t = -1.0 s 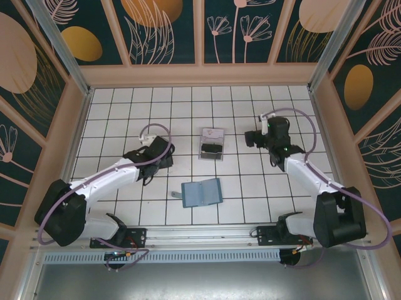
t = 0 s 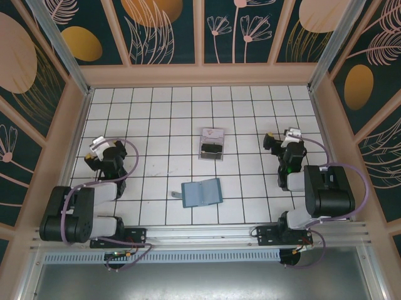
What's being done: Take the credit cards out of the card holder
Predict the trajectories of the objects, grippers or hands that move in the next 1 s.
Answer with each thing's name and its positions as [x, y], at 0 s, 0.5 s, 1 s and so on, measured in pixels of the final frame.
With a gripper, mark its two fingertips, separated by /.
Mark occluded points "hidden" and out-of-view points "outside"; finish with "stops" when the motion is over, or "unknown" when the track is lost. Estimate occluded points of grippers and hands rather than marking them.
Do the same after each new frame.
robot's left gripper: [91, 154]/[111, 142] [103, 140]/[125, 134] [104, 138]/[126, 133]

